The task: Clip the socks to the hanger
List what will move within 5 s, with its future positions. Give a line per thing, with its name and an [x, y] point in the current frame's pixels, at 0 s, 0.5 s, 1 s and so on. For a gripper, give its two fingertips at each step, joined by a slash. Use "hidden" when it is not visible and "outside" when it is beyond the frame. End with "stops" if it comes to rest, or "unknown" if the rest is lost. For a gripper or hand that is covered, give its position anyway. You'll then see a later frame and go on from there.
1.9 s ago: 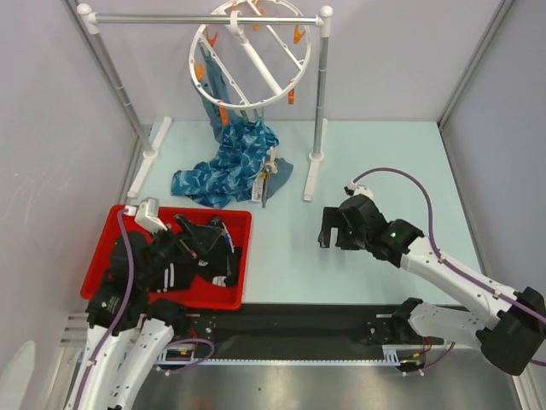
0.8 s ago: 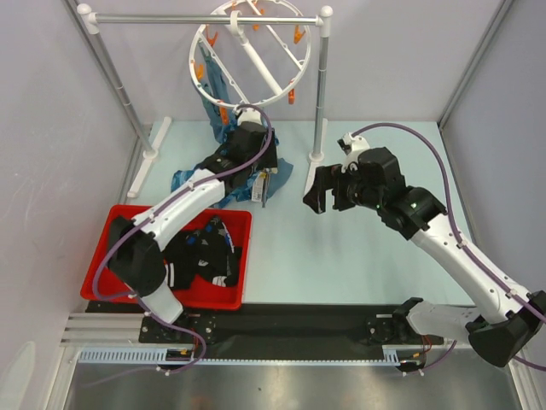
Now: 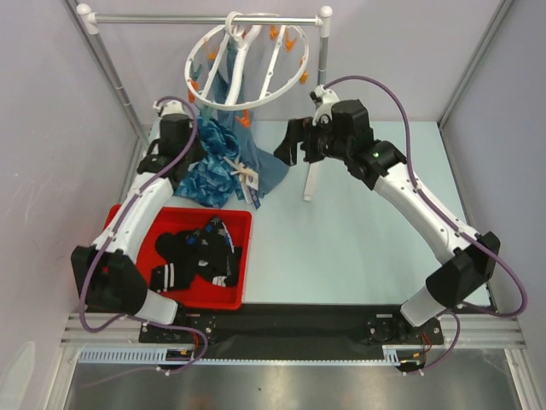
robot's left gripper: [199, 147]/[199, 147] [171, 150]/[190, 142] [193, 166]/[211, 159] [219, 144]/[237, 148] [230, 137]/[247, 143] [238, 124]/[251, 130] [242, 119]/[251, 123] [246, 120]/[250, 122] stops
robot's right gripper: [276, 152]/[301, 146] [255, 114]/[276, 107] [251, 119]/[269, 110] [248, 116]/[263, 110] [254, 116]/[269, 107] [251, 120]/[265, 110] [242, 128]/[257, 119] [237, 125]/[253, 117] [235, 128]/[253, 118] [229, 121]/[248, 112] [229, 113]/[245, 107]

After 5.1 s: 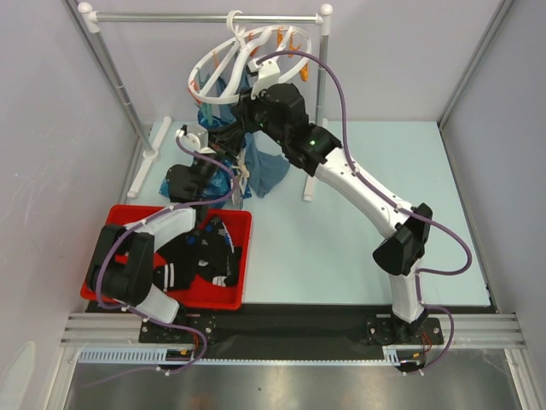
black sock with blue and white markings: [220, 254] [220, 254] [220, 254] [220, 254] [220, 254] [222, 250] [230, 230] [236, 215] [231, 209] [243, 208] [245, 203]
robot's left gripper: [245, 120]/[247, 121] [220, 134]/[233, 140] [208, 206]/[216, 202] [211, 239]/[226, 226] [212, 236]/[224, 223] [219, 227]/[219, 227] [236, 206]/[236, 206] [244, 179]/[244, 179] [235, 162]/[235, 162] [237, 156]/[237, 156] [243, 155]/[243, 155]
robot's right gripper: [235, 109]/[240, 107] [239, 106]/[242, 105] [239, 109]/[244, 108] [240, 115]/[244, 114] [240, 115]/[244, 114] [239, 115]/[243, 114] [238, 116]/[242, 115] [237, 117]/[241, 116] [243, 115]/[247, 114] stops

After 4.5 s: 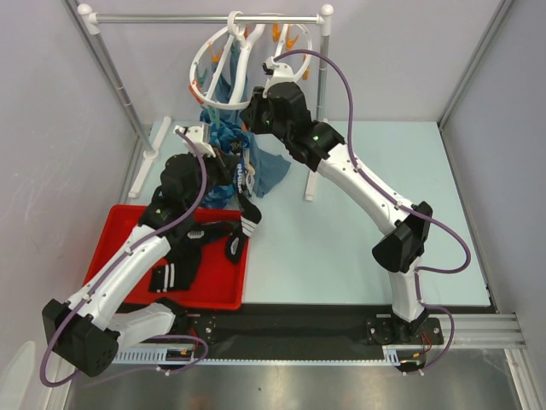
black sock with blue and white markings: [244, 208] [245, 202] [246, 197] [247, 192] [248, 190] [249, 189] [250, 187] [251, 185] stops
robot's left gripper: [238, 156]/[238, 156] [243, 155]/[243, 155] [245, 149]/[245, 149] [246, 143]/[246, 143] [247, 141]/[247, 141] [246, 138]/[246, 138] [245, 136]/[247, 136] [213, 144]/[233, 144] [191, 155]/[213, 149] [195, 168]/[212, 160] [181, 176]/[199, 167]
robot's right gripper: [244, 115]/[248, 115] [244, 115]/[249, 115] [244, 115]/[248, 115] [244, 116]/[248, 116] [244, 116]/[248, 116] [243, 116]/[248, 116] [233, 118]/[256, 118] [250, 129]/[280, 127] [323, 120]/[352, 120] [322, 151]/[347, 149] [255, 200]/[277, 190]

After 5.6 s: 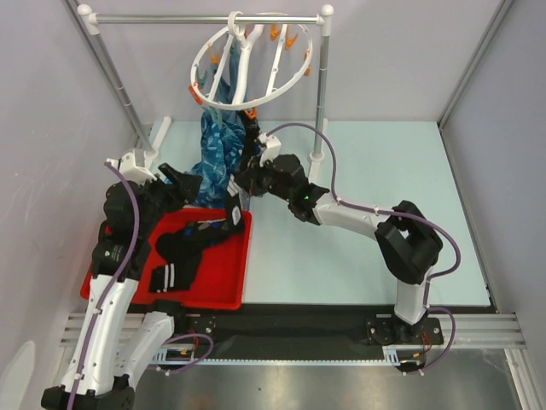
white round clip hanger: [251, 61] [249, 60] [245, 58] [245, 56] [244, 56] [244, 56] [245, 58] [245, 56] [244, 52] [238, 57] [229, 65]
black sock with blue and white markings: [241, 175] [231, 156] [235, 153] [260, 166] [261, 165] [258, 166] [255, 167] [256, 167] [258, 168] [247, 170] [234, 171]
blue patterned shorts: [215, 166] [213, 165] [210, 164] [214, 162] [214, 165] [213, 165] [211, 166] [212, 166] [213, 167] [207, 167] [198, 167]
plain grey-blue garment: [244, 134] [242, 132] [241, 131] [238, 125] [237, 124] [238, 124] [241, 124] [240, 123] [240, 121] [244, 124] [247, 128]
robot's left gripper: [181, 184]/[199, 176] [180, 190]/[196, 183] [201, 200]/[211, 195] [241, 202]/[246, 199] [274, 188]/[274, 188] [228, 174]/[228, 174] [207, 157]/[207, 157] [202, 160]/[206, 156] [198, 163]/[203, 158] [195, 160]/[203, 154] [209, 142]/[220, 133]
robot's right gripper: [237, 177]/[238, 177] [213, 134]/[213, 134] [223, 159]/[236, 159] [275, 157]/[295, 158] [318, 160]/[339, 162] [316, 161]/[338, 162] [304, 75]/[324, 79] [290, 68]/[304, 76] [280, 75]/[284, 77] [254, 86]/[257, 89] [232, 95]/[236, 99]

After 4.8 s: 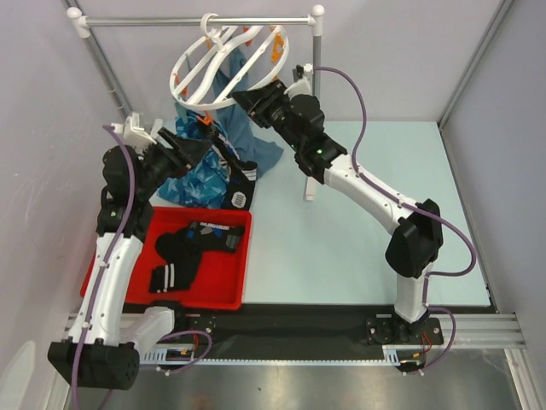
white round clip hanger: [229, 65] [229, 65] [229, 63] [227, 59] [226, 56] [226, 57] [226, 57] [227, 57] [228, 58] [225, 59] [216, 63]
black sock with blue and white markings: [234, 171] [234, 171] [234, 171] [233, 170] [228, 168] [228, 168] [228, 168] [228, 168] [228, 168] [225, 168] [213, 165]
blue patterned shorts: [198, 167] [198, 167] [197, 167] [194, 165] [190, 163] [190, 163] [190, 163] [190, 163] [190, 163] [189, 162] [187, 156]
robot's left gripper: [200, 149]/[210, 142] [215, 122]/[225, 113] [221, 115]/[229, 108] [206, 107]/[217, 100] [199, 108]/[210, 101] [199, 105]/[209, 98] [198, 104]/[208, 97] [198, 104]/[208, 97] [198, 104]/[207, 97] [193, 104]/[204, 96] [189, 119]/[202, 112]
robot's right gripper: [235, 94]/[239, 97] [234, 93]/[238, 97] [232, 94]/[239, 101] [260, 99]/[276, 107] [286, 91]/[298, 76] [269, 114]/[280, 86] [263, 104]/[273, 81] [261, 94]/[269, 76] [255, 95]/[261, 81] [250, 91]/[252, 89] [224, 97]/[227, 94]

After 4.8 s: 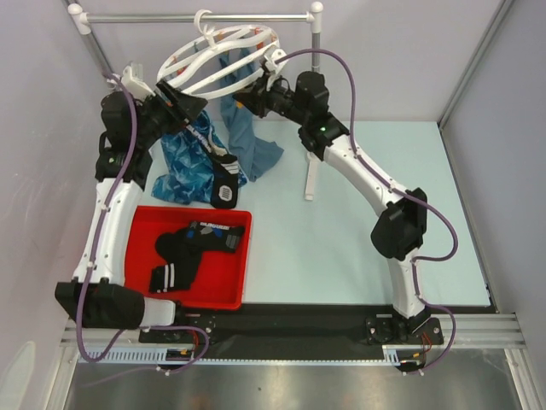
black sock with blue and white markings: [218, 167] [202, 161] stops
black sock with blue and white markings: [210, 237] [210, 237] [210, 237] [210, 237] [210, 237] [210, 238] [210, 238] [210, 238] [212, 235] [214, 219] [222, 199]
robot's left gripper: [192, 109]/[205, 100] [184, 163]/[197, 157] [193, 239]/[205, 227] [183, 235]/[192, 223] [180, 230]/[188, 219] [188, 233]/[192, 227] [188, 235]/[194, 228] [193, 235]/[196, 231] [197, 225]/[197, 225] [201, 191]/[201, 191] [212, 150]/[212, 150]
robot's right gripper: [235, 94]/[237, 91] [221, 103]/[225, 101] [221, 103]/[224, 101] [220, 106]/[224, 104] [220, 110]/[223, 108] [219, 110]/[222, 108] [219, 110]/[222, 108] [218, 111]/[221, 109] [217, 112]/[220, 110] [216, 113]/[219, 111] [214, 116]/[217, 113]

